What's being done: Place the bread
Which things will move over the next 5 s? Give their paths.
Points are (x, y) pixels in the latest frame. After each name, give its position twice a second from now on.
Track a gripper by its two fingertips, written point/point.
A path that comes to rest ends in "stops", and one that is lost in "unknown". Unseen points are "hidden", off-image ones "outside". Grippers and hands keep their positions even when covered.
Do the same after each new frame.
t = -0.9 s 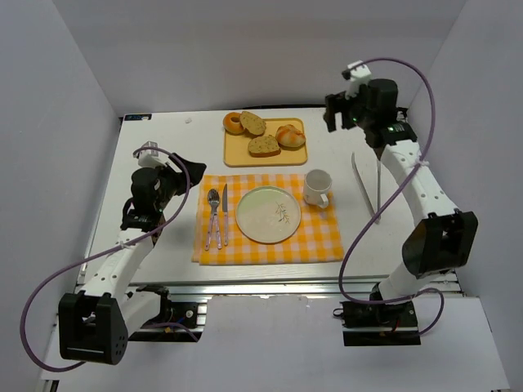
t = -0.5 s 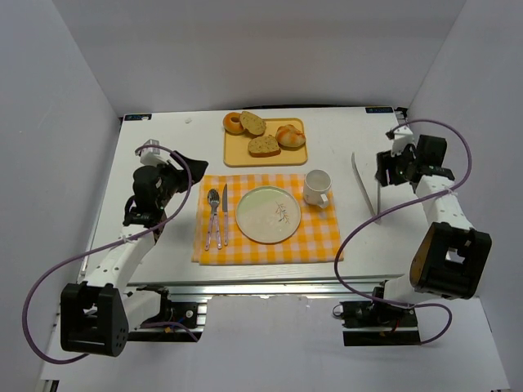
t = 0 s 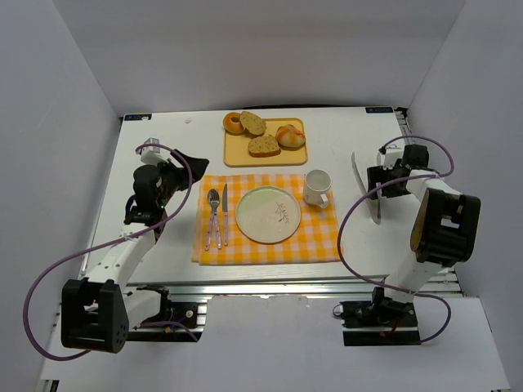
metal tongs: (370, 186) (371, 185) (368, 184) (357, 175) (312, 138) (298, 133) (288, 144) (285, 151) (285, 152) (284, 152) (295, 184)
seeded bread slice: (264, 146) (264, 146) (264, 146) (264, 146) (264, 146) (264, 146) (264, 146) (264, 147) (264, 147) (263, 149) (267, 180)
robot's right gripper: (368, 195)/(390, 192) (364, 193)/(381, 191) (367, 192)/(376, 191) (362, 180)/(364, 179) (314, 137)/(317, 133) (296, 144)/(300, 137) (289, 151)/(292, 141) (288, 157)/(290, 146) (291, 156)/(292, 149) (289, 156)/(290, 152) (298, 181)/(299, 177)

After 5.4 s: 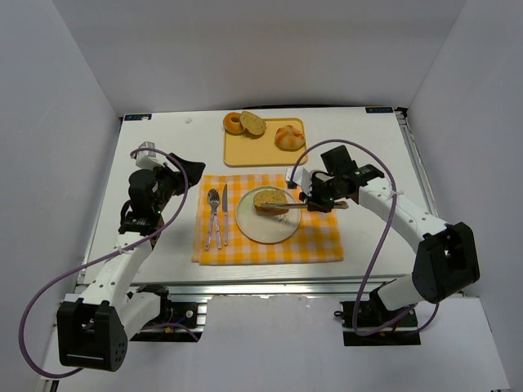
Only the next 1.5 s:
metal tongs: (303, 206) (302, 204) (339, 180) (379, 171)
robot's right gripper: (308, 209)/(309, 205) (306, 212)/(307, 202) (325, 167)/(327, 164) (375, 186)/(378, 186)

